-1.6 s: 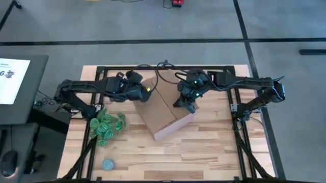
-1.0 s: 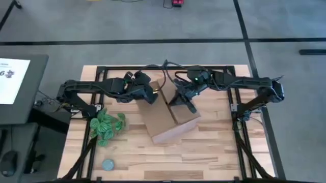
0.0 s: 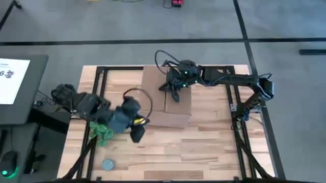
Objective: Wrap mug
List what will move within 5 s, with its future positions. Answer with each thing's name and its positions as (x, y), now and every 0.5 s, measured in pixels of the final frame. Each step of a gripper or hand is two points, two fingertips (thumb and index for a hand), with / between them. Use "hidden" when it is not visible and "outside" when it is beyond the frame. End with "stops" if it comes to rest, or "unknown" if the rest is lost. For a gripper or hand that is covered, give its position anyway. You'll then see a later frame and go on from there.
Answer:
brown cardboard box: (166, 97) (166, 97) (166, 98) (166, 98) (166, 98) (166, 98) (165, 100) (165, 106) stops
left gripper: (149, 120)/(149, 121) (152, 115)/(152, 116) (155, 109)/(155, 111) (158, 104)/(158, 105) (136, 89)/(136, 90) (139, 94)/(139, 95) (139, 97)/(139, 98) stops
right gripper: (158, 88)/(159, 90) (159, 89)/(160, 91) (160, 90)/(161, 92) (161, 91)/(162, 93) (162, 93)/(162, 94) (162, 93)/(163, 94) (162, 96)/(163, 98) (160, 103)/(161, 105) (158, 103)/(159, 105) (158, 102)/(159, 104) (157, 101)/(158, 102)

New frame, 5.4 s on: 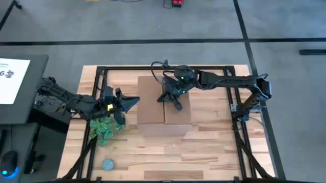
brown cardboard box: (164, 106) (166, 103) (164, 101) (162, 99) stops
left gripper: (140, 98)/(140, 99) (139, 90)/(139, 91) (135, 86)/(135, 87) (132, 81)/(132, 83) (125, 81)/(125, 83) (113, 89)/(113, 90) (120, 100)/(120, 101) (124, 100)/(124, 102) (127, 102)/(127, 103) stops
right gripper: (156, 100)/(157, 102) (162, 94)/(162, 96) (161, 93)/(161, 95) (160, 93)/(160, 94) (188, 84)/(188, 85) (212, 94)/(212, 95) (215, 100)/(215, 101) (214, 103)/(214, 105) (210, 105)/(210, 106) (209, 106)/(209, 107) (207, 106)/(207, 108)

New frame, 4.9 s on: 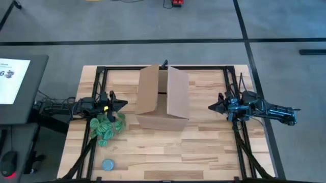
left gripper: (128, 102)/(128, 103) (128, 102)/(128, 103) (128, 102)/(128, 103) (128, 102)/(128, 103) (128, 102)/(128, 103) (128, 105)/(128, 107) (128, 108)/(128, 110) (128, 108)/(128, 110) (128, 110)/(128, 111) (128, 112)/(128, 113) (127, 113)/(127, 114)
human hand: outside outside outside outside outside outside outside (13, 159)/(1, 157) (15, 161)/(1, 156) (17, 163)/(2, 156) (18, 164)/(2, 156)

